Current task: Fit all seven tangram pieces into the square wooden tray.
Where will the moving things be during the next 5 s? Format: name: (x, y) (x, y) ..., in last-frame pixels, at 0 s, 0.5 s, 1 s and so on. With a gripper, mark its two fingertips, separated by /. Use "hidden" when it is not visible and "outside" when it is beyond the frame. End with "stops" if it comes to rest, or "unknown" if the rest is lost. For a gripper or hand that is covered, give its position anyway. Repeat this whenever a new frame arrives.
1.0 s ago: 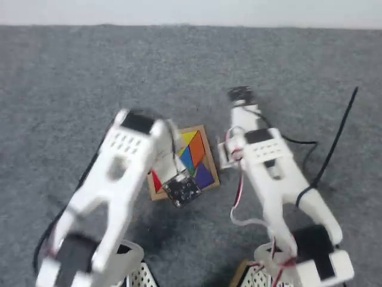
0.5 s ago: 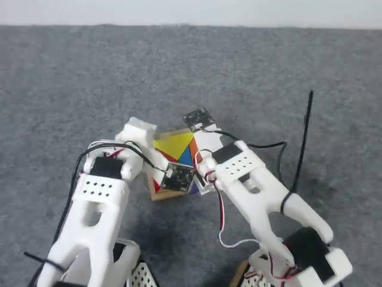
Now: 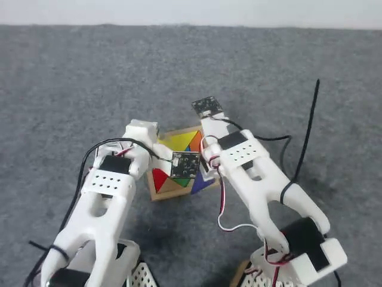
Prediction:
left gripper: (147, 151)/(143, 154) (145, 142)/(141, 151) (130, 137)/(127, 144) (121, 135)/(118, 140) (120, 137)/(118, 142) (120, 143)/(117, 149) (120, 149)/(115, 155) (121, 149)/(112, 156) (122, 146)/(111, 158) stops
right gripper: (213, 172)/(209, 174) (223, 172)/(219, 175) (212, 178)/(208, 180) (212, 176)/(208, 178) (231, 168)/(227, 170) (253, 168)/(248, 170) (275, 167)/(270, 169) (276, 192)/(270, 193) (275, 198)/(269, 199) stops

